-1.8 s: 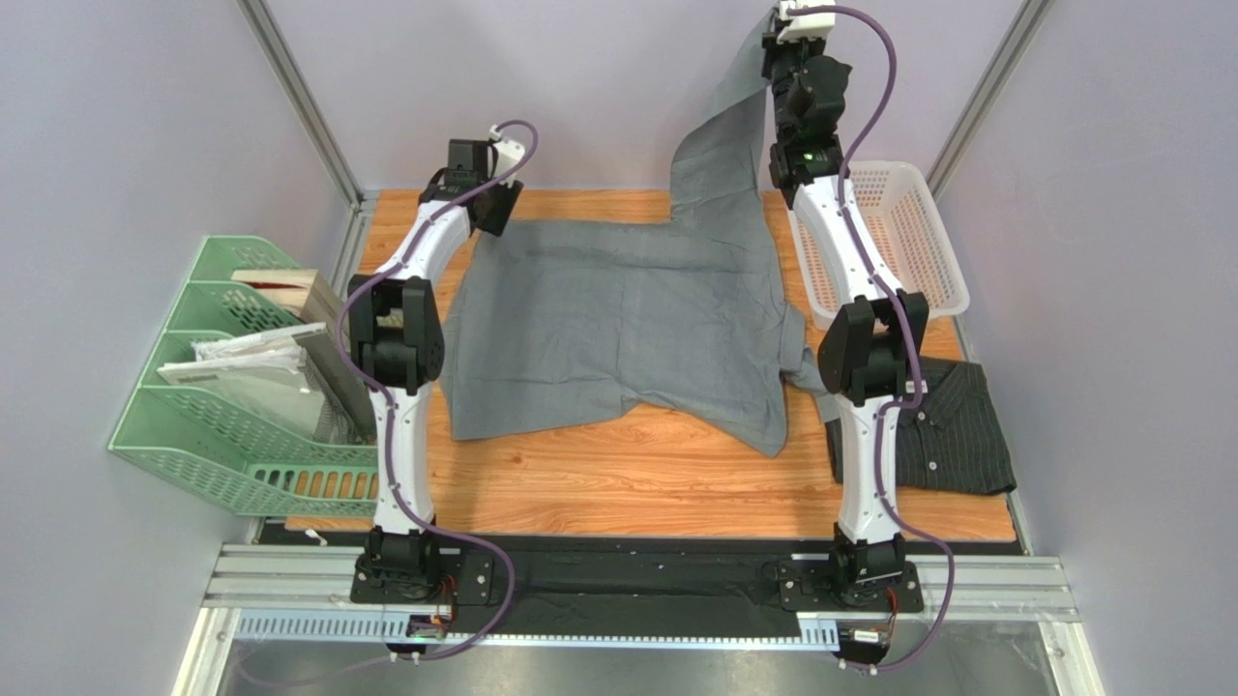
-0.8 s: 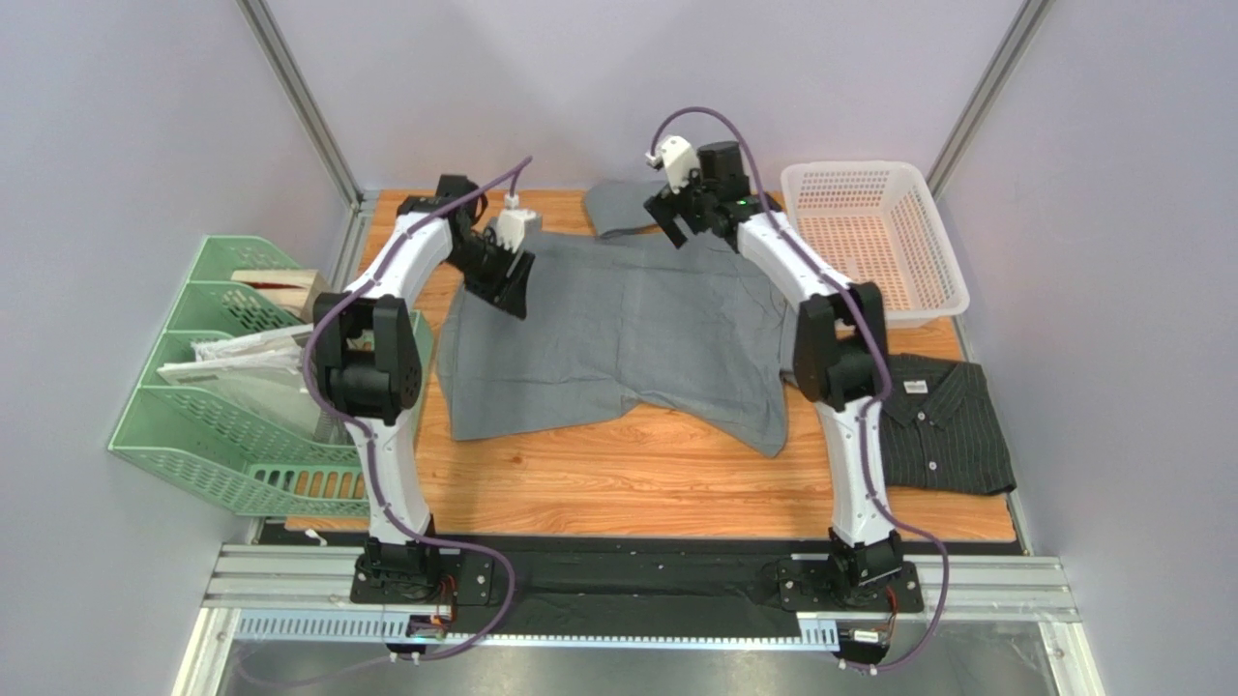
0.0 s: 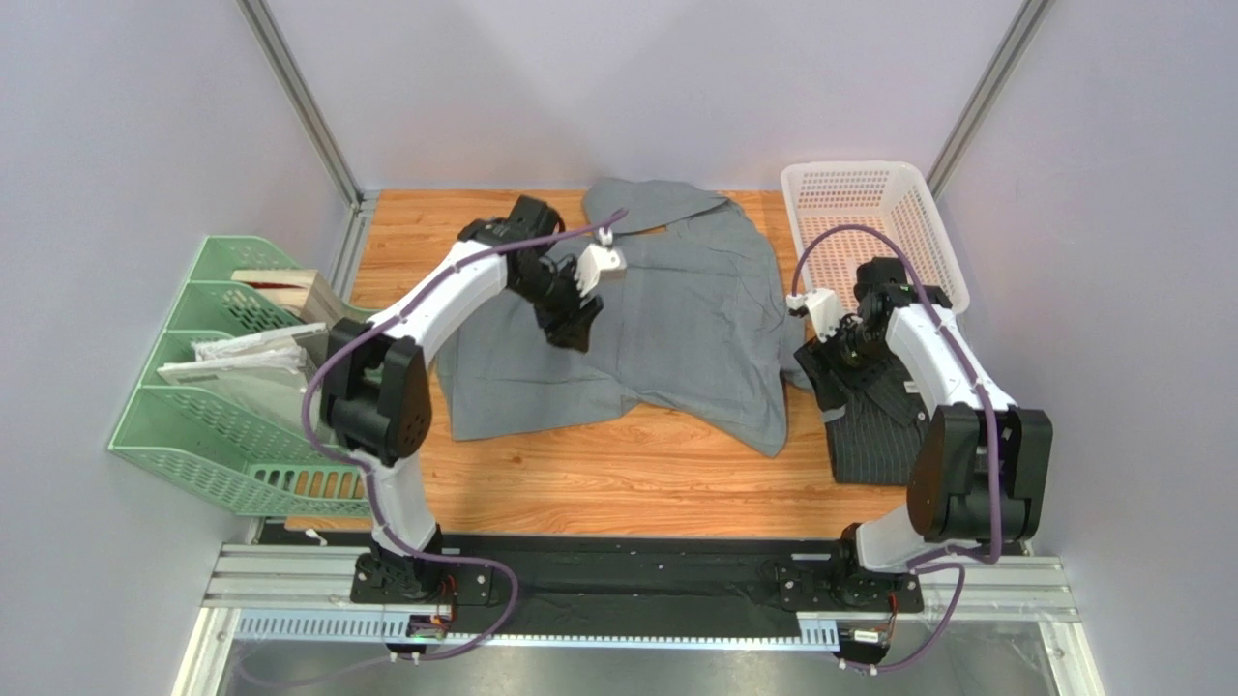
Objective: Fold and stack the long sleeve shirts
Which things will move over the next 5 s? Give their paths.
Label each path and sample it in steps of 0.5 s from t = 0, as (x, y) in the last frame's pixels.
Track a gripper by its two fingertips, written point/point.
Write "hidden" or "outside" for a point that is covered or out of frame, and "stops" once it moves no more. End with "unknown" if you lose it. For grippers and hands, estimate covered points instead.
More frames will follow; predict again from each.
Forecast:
grey long sleeve shirt: (627, 319) (629, 320) (640, 327) (646, 336) (640, 335) (635, 334) (634, 333) (634, 327) (635, 329) (642, 341) (639, 339)
robot's left gripper: (579, 328)/(587, 350) (614, 272)/(632, 289) (637, 305)/(660, 313) (603, 307)/(624, 313) (629, 322)/(648, 341) (718, 358)/(728, 393) (723, 372)/(740, 388) (745, 359)/(745, 359) (731, 300)/(731, 300) (749, 364)/(752, 366) (653, 322)/(667, 338)
robot's right gripper: (822, 408)/(848, 386) (826, 393)/(826, 393) (848, 380)/(848, 380) (861, 417)/(861, 417) (823, 318)/(823, 318) (782, 309)/(782, 309) (783, 300)/(783, 300) (794, 304)/(794, 304) (764, 376)/(764, 376) (698, 452)/(698, 452) (664, 394)/(664, 394)

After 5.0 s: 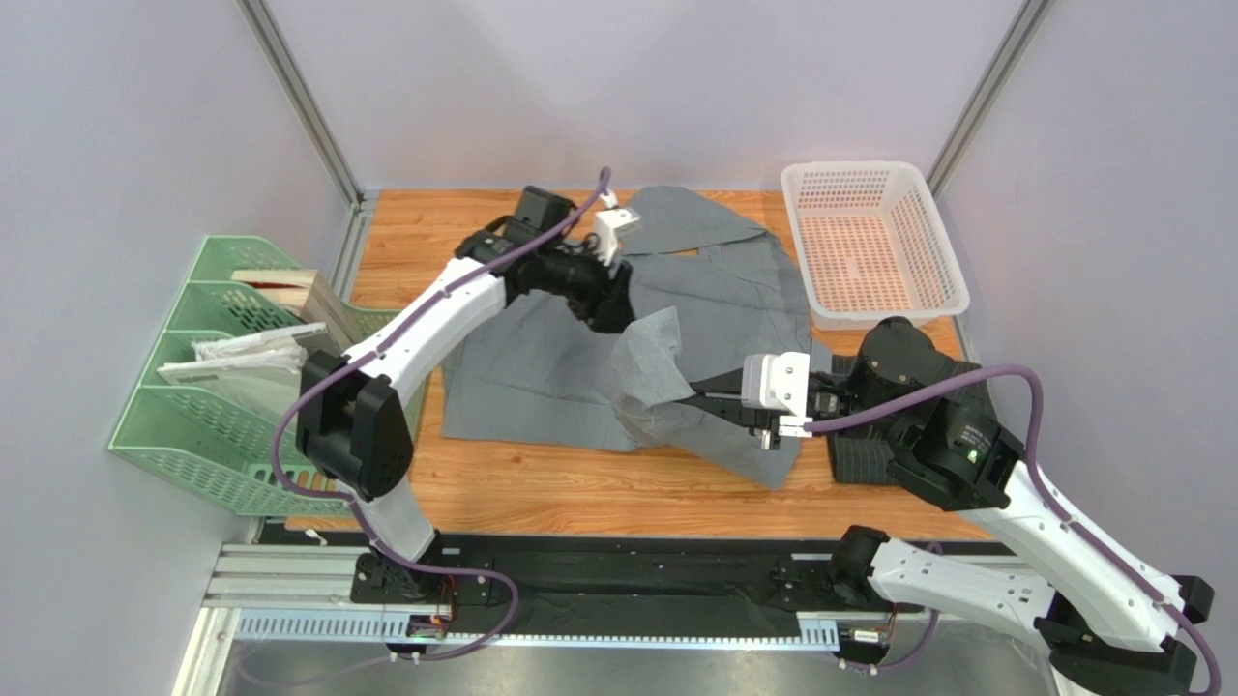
grey long sleeve shirt: (638, 338) (638, 348) (638, 350) (638, 373) (634, 387) (632, 395) (634, 396) (632, 385) stops
robot's left gripper: (625, 316)/(639, 332) (503, 370)/(509, 375) (494, 416)/(500, 420) (504, 366)/(510, 370) (482, 434)/(483, 434) (480, 443)/(482, 444) (483, 433)/(486, 435) (489, 404)/(499, 416) (471, 464)/(477, 478) (458, 459)/(462, 476) (458, 460)/(459, 468)
robot's right gripper: (666, 392)/(666, 392) (711, 421)/(711, 421) (669, 492)/(668, 490) (714, 458)/(704, 408) (758, 427)/(763, 406) (760, 384)/(766, 365) (771, 420)/(777, 400) (782, 422)/(787, 401) (768, 466)/(770, 451) (755, 465)/(756, 459) (757, 467)/(757, 467)

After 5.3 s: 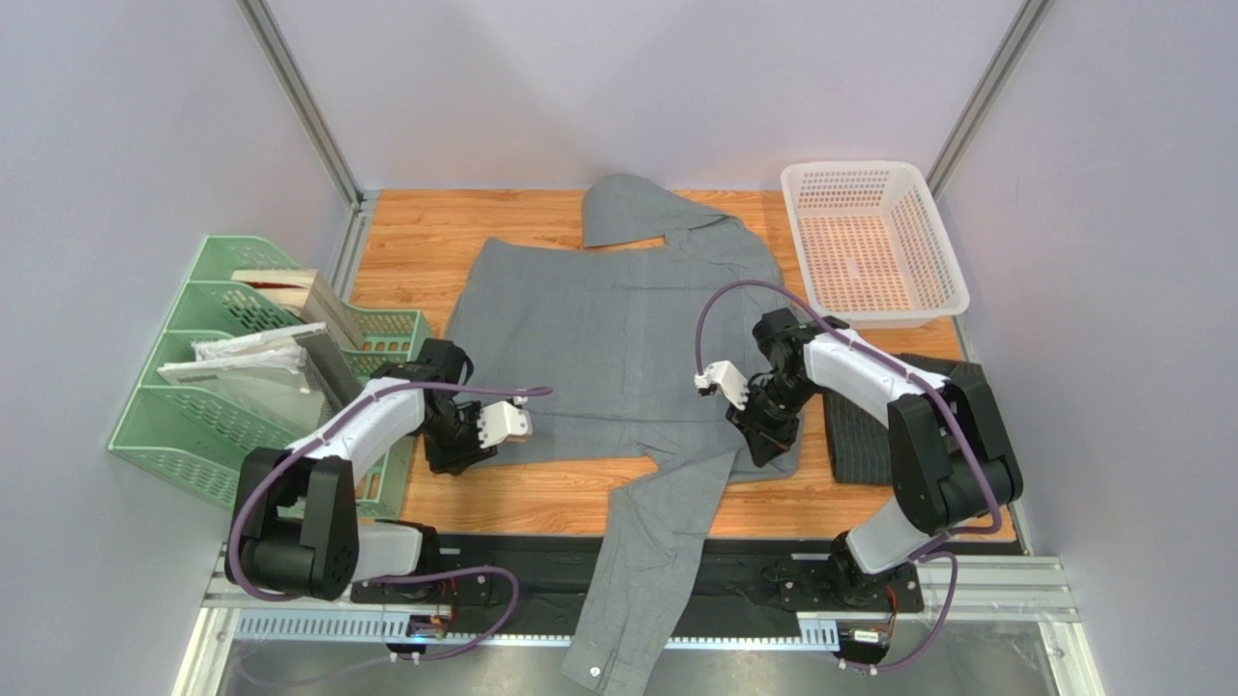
grey long sleeve shirt: (632, 385) (632, 386) (633, 381) (634, 364) (633, 353) stops
robot's left gripper: (457, 459)/(458, 474) (455, 469)/(455, 469) (452, 458)/(452, 458) (460, 377)/(460, 377) (458, 362)/(461, 370) (473, 371)/(478, 378) (465, 396)/(471, 405) (464, 288)/(505, 326) (468, 349)/(508, 379) (456, 357)/(500, 387) (452, 358)/(496, 389)
robot's right gripper: (756, 464)/(756, 464) (758, 464)/(758, 464) (765, 449)/(765, 449) (765, 373)/(765, 373) (753, 350)/(761, 338) (768, 383)/(772, 377) (772, 417)/(779, 408) (719, 458)/(712, 418) (660, 535)/(630, 506) (658, 555)/(628, 533) (633, 531)/(633, 531)

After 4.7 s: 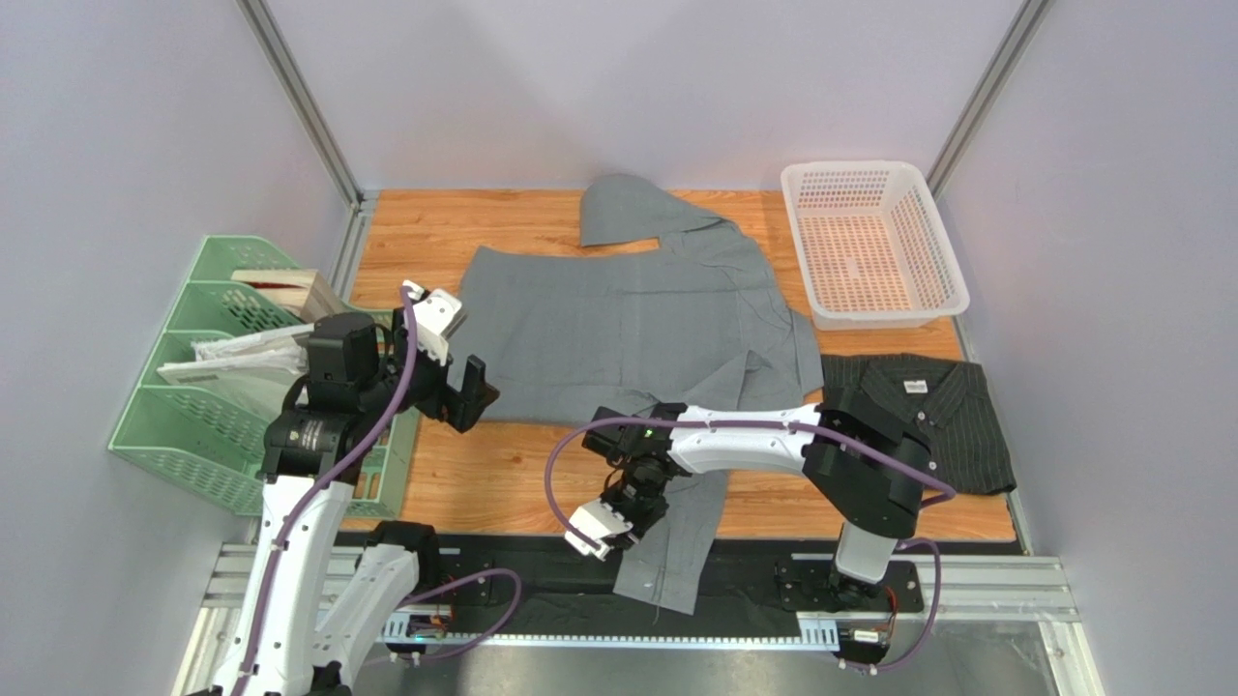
grey long sleeve shirt: (632, 352) (631, 344) (629, 328) stops
robot's left gripper: (453, 359)/(497, 389) (454, 358)/(496, 385) (491, 374)/(525, 384) (535, 359)/(560, 356) (502, 354)/(534, 351) (480, 337)/(514, 337) (463, 339)/(496, 336) (453, 340)/(486, 335) stops
robot's right gripper: (632, 541)/(623, 533) (628, 482)/(628, 482) (608, 375)/(608, 375) (609, 330)/(609, 330) (648, 260)/(661, 226) (615, 316)/(611, 280) (663, 360)/(651, 333) (647, 373)/(629, 344) (641, 385)/(617, 351) (627, 363)/(627, 363) (639, 358)/(625, 319)

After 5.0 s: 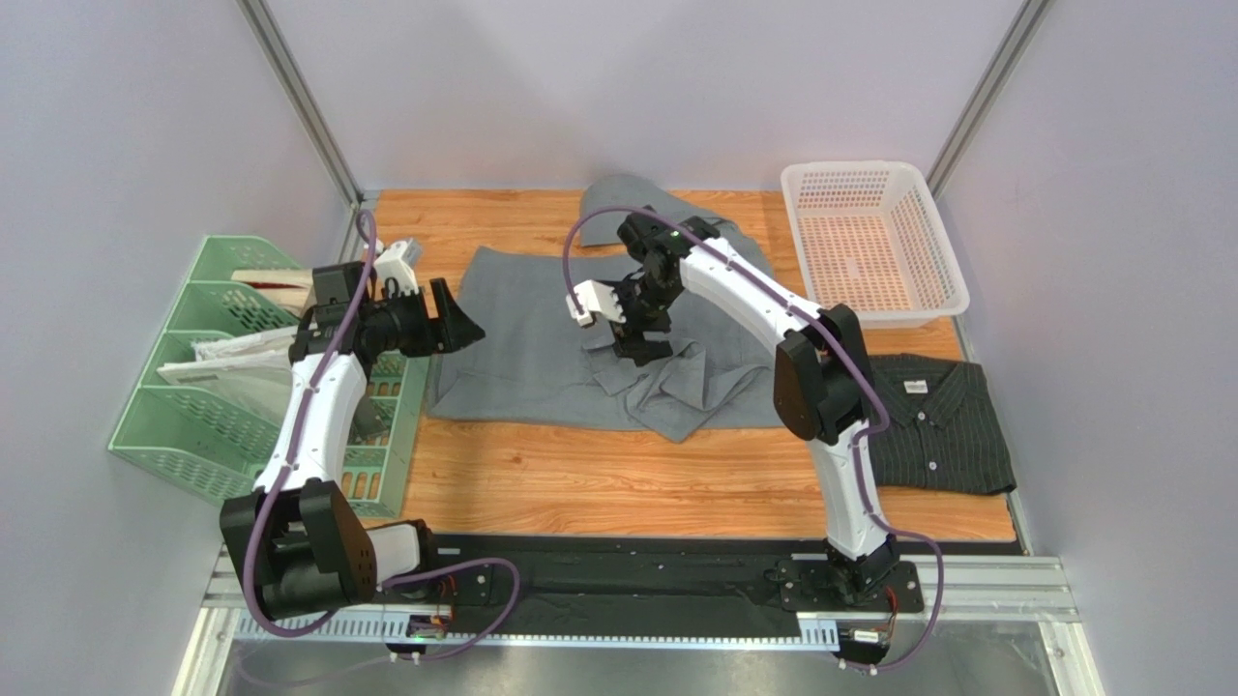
robot's left gripper: (452, 336)/(482, 332) (451, 336)/(482, 333) (450, 337)/(481, 335) (457, 325)/(488, 327) (550, 252)/(570, 294) (590, 247)/(594, 262) (611, 198)/(611, 198) (621, 151)/(621, 151) (627, 181)/(627, 181) (625, 208)/(625, 208) (565, 295)/(565, 295)
robot's right gripper: (639, 365)/(623, 325) (632, 392)/(617, 358) (624, 370)/(624, 370) (626, 280)/(626, 280) (617, 257)/(617, 257) (615, 255)/(615, 255) (681, 223)/(698, 196) (714, 300)/(721, 295) (666, 368)/(668, 364) (670, 367)/(676, 358) (726, 346)/(736, 332)

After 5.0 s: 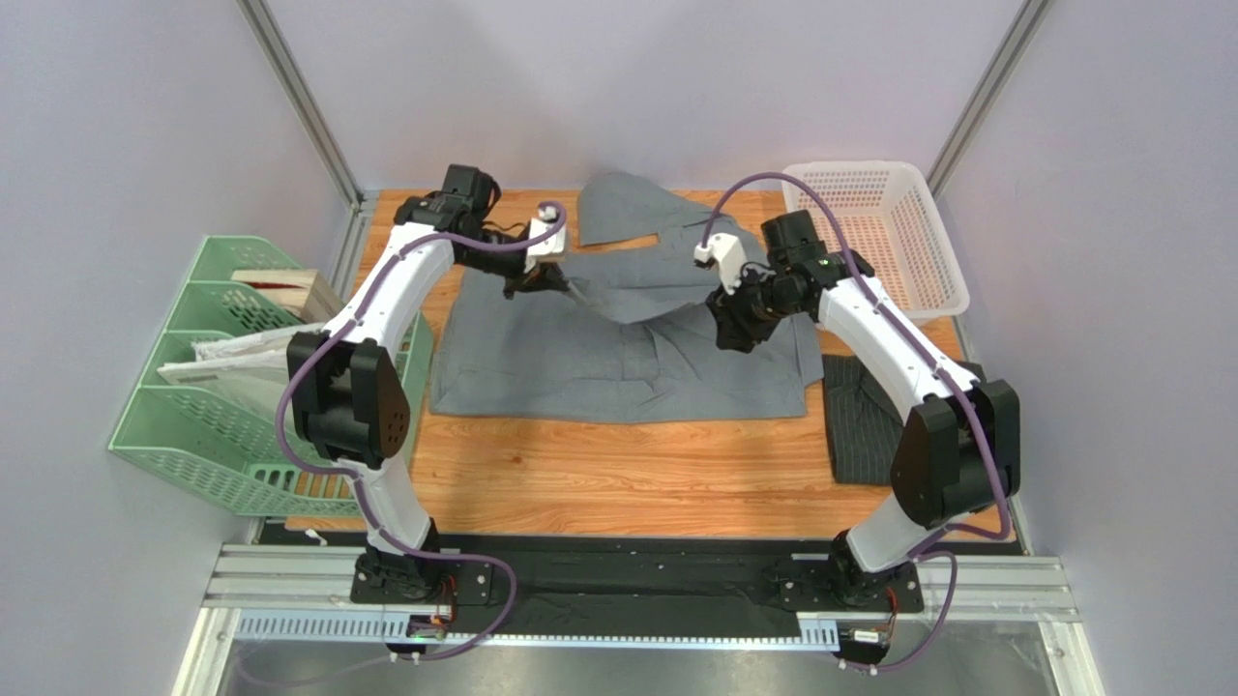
grey long sleeve shirt: (627, 321) (627, 321) (627, 321) (627, 322) (627, 336) (627, 350) stops
robot's left gripper: (570, 289)/(570, 289) (530, 321)/(530, 321) (502, 327)/(495, 346) (517, 333)/(520, 351) (504, 401)/(509, 412) (504, 265)/(526, 300) (471, 210)/(509, 228) (468, 254)/(499, 266) (465, 266)/(493, 278) (467, 275)/(487, 286) (480, 277)/(485, 279)
robot's right gripper: (719, 347)/(729, 332) (761, 349)/(773, 338) (748, 333)/(760, 323) (731, 353)/(740, 345) (739, 384)/(747, 376) (714, 309)/(731, 290) (705, 233)/(730, 212) (712, 238)/(733, 222) (711, 249)/(724, 238) stops

